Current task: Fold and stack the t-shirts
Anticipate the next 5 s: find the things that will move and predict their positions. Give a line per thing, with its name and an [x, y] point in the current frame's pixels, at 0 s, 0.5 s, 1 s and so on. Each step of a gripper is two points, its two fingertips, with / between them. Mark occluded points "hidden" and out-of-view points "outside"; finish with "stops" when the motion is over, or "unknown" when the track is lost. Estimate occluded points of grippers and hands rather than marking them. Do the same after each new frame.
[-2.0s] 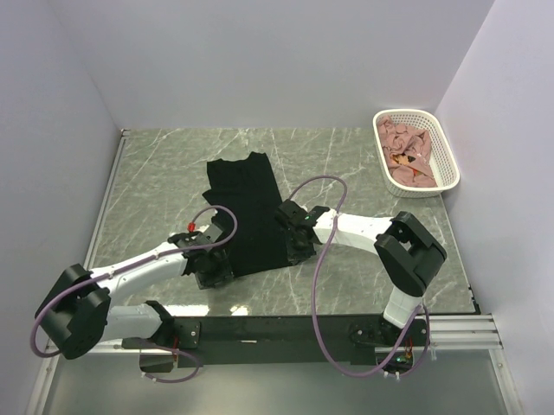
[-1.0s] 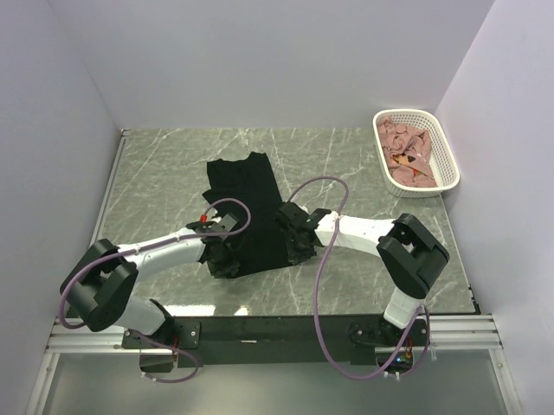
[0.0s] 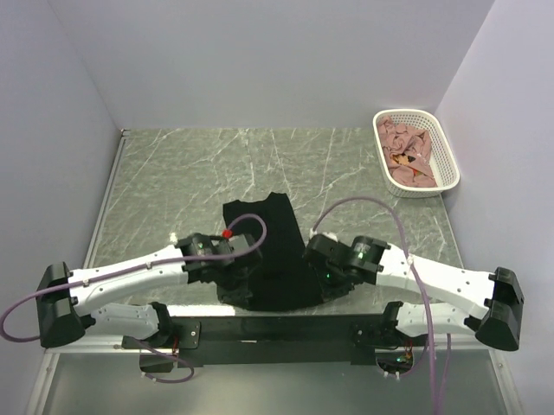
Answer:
black t-shirt: [267, 255] [267, 238] [265, 231] [264, 227] [263, 224] [262, 221] stops
robot's left gripper: [247, 306]/[247, 306] [233, 255]/[233, 255] [225, 226]/[225, 226] [228, 217]/[228, 217] [226, 213]/[228, 212] [211, 207]/[224, 201] [234, 207]/[243, 202] [235, 198]/[242, 192] [245, 185]/[252, 181] [247, 245]/[249, 243] [238, 247]/[240, 244]
robot's right gripper: [325, 299]/[325, 299] [312, 240]/[312, 240] [300, 206]/[300, 206] [294, 197]/[294, 197] [290, 190]/[294, 190] [284, 184]/[293, 184] [266, 192]/[272, 194] [278, 178]/[282, 182] [273, 182]/[276, 184] [263, 231]/[265, 232] [276, 221]/[277, 222]

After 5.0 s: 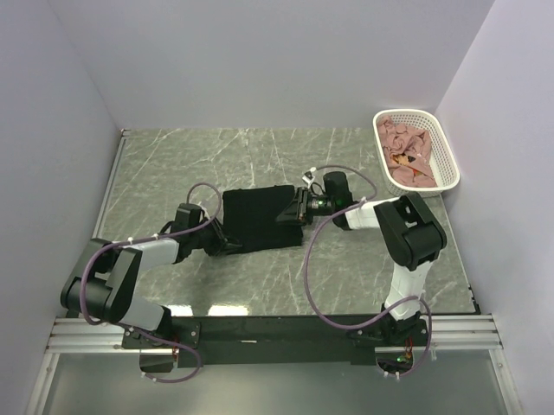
black t-shirt: [261, 219] [261, 220] [261, 220] [261, 220] [261, 220] [261, 220] [261, 220] [261, 220] [258, 218] [243, 210] [230, 202]
robot's left gripper: [238, 247]/[241, 244] [233, 248]/[237, 246] [230, 249]/[234, 246] [228, 249]/[232, 246] [228, 199]/[233, 195] [231, 197]/[235, 193] [203, 186]/[211, 179] [164, 194]/[181, 186] [165, 200]/[183, 192] [168, 201]/[186, 194] [177, 216]/[193, 205]
robot's right gripper: [275, 220]/[277, 221] [286, 235]/[286, 235] [252, 242]/[253, 242] [262, 245]/[263, 245] [281, 189]/[282, 189] [285, 192]/[286, 193] [297, 185]/[303, 188] [296, 230]/[307, 233] [292, 237]/[302, 240] [281, 230]/[282, 230] [253, 213]/[261, 215]

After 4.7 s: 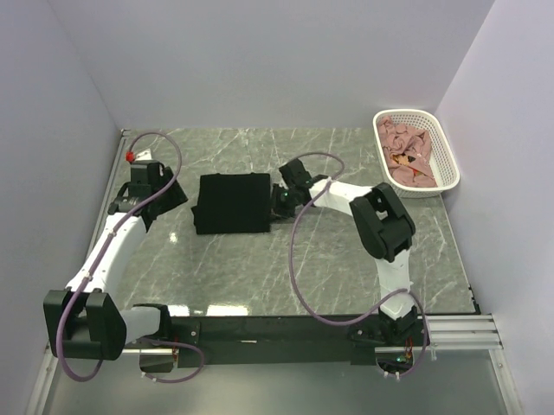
black t-shirt: [233, 203] [228, 201] [225, 199] [225, 199] [227, 195] [220, 185] [181, 178] [167, 175] [155, 173] [147, 167] [143, 152]
robot's left gripper: [167, 204]/[184, 196] [187, 236]/[200, 222] [211, 241]/[218, 227] [218, 232]/[223, 218] [225, 222]/[226, 219] [209, 209]/[209, 209] [162, 195]/[162, 195] [141, 195]/[141, 193] [150, 202]/[146, 184] [158, 194]/[158, 188] [154, 170]/[154, 168]
robot's right gripper: [265, 220]/[266, 221] [271, 214]/[283, 217] [321, 213]/[337, 218] [323, 215]/[338, 219] [322, 217]/[337, 220] [321, 220]/[335, 224] stops

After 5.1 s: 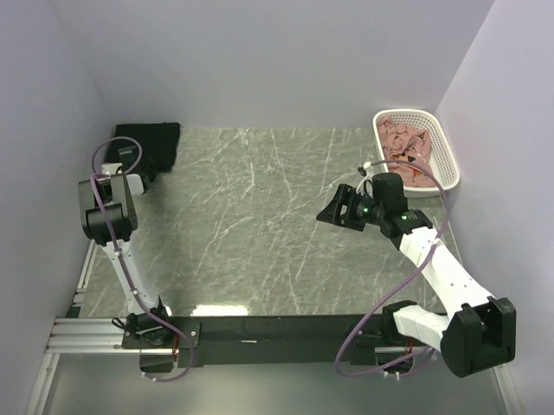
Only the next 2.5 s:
robot's left gripper: [153, 167]/[153, 166] [151, 165]/[151, 163] [151, 173]/[150, 151] [152, 193]/[161, 167] [106, 194]/[133, 172] [107, 237]/[137, 215]
robot's right gripper: [318, 217]/[333, 221] [320, 217]/[336, 221] [329, 215]/[346, 218] [360, 207]/[383, 212] [390, 220]/[419, 228] [395, 224]/[423, 231]

